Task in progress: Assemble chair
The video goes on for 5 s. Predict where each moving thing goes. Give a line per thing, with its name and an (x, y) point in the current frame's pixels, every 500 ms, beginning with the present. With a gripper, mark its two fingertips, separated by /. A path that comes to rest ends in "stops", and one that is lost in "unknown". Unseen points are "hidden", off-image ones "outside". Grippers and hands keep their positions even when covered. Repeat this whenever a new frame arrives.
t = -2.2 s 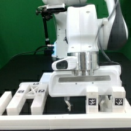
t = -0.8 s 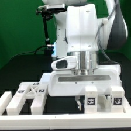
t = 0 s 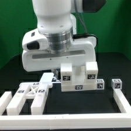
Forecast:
white chair seat with legs: (79, 77) (81, 82) (78, 83) (75, 84) (74, 86) stops
gripper: (61, 78)/(62, 78) (63, 83)/(64, 83) (64, 82)/(65, 82) (60, 84)/(61, 84) (60, 83)/(61, 83) (56, 84)/(64, 84) (51, 84)/(69, 85) (51, 84)/(69, 85) (48, 82)/(68, 84) (43, 79)/(65, 79) (31, 77)/(52, 76)

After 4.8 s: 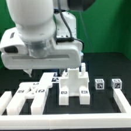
white chair back frame: (30, 95) (30, 95) (30, 95) (30, 95) (30, 95) (31, 95) (31, 95) (25, 82) (43, 64) (53, 54) (67, 51)
gripper: (34, 76)/(56, 75) (29, 79)/(51, 78) (25, 88)/(45, 87) (25, 98)/(45, 97) (30, 101)/(50, 100) (36, 100)/(44, 100) (36, 100)/(44, 100) (30, 85)/(40, 85) (43, 55)/(53, 55) (59, 54)/(69, 53) (73, 49)/(82, 49)

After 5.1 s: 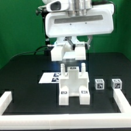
white chair seat with legs: (74, 87) (74, 87) (73, 86) (72, 86) (70, 86) (68, 87) (66, 88) stops
white chair back frame: (70, 50) (73, 53) (72, 57) (71, 60) (69, 64) (68, 69) (66, 72) stops
gripper: (76, 50)/(85, 49) (79, 53)/(88, 52) (81, 58)/(89, 58) (78, 60)/(87, 59) (76, 65)/(85, 65) (74, 70)/(82, 70) (73, 70)/(84, 70) (68, 70)/(88, 70) (68, 70)/(88, 69) (98, 53)/(117, 53) (102, 55)/(122, 55)

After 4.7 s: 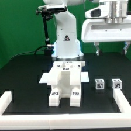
white tagged cube nut: (117, 84) (117, 84) (117, 84) (119, 84) (121, 84) (121, 84) (105, 60) (93, 55) (83, 57) (73, 59) (74, 61)
gripper: (103, 55)/(122, 54) (104, 62)/(123, 62) (109, 77)/(127, 76) (113, 83)/(130, 83) (118, 83)/(126, 83) (118, 83)/(125, 83) (104, 60)/(111, 59) (93, 50)/(101, 50) (84, 50)/(92, 49) (68, 58)/(76, 58) (72, 60)/(80, 59)

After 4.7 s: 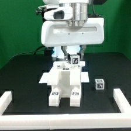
white tagged cube nut: (74, 60) (75, 61) (75, 63) (76, 63) (75, 63) (75, 63) (74, 63) (73, 63) (74, 64) stops
gripper: (69, 59)/(77, 58) (72, 61)/(80, 60) (71, 63)/(79, 62) (66, 63)/(84, 62) (64, 62)/(83, 59) (65, 62)/(80, 60) (68, 62)/(77, 60) (68, 61)/(77, 61) (70, 61)/(78, 61) (72, 61)/(78, 62) (68, 60)/(83, 63)

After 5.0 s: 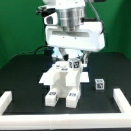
gripper: (68, 60)/(83, 63) (66, 62)/(86, 60) (65, 64)/(81, 62) (69, 63)/(77, 63) (69, 63)/(77, 63) (71, 63)/(76, 64) (73, 63)/(76, 64) (67, 63)/(80, 65) (66, 65)/(85, 63) (65, 66)/(84, 64) (71, 65)/(79, 65)

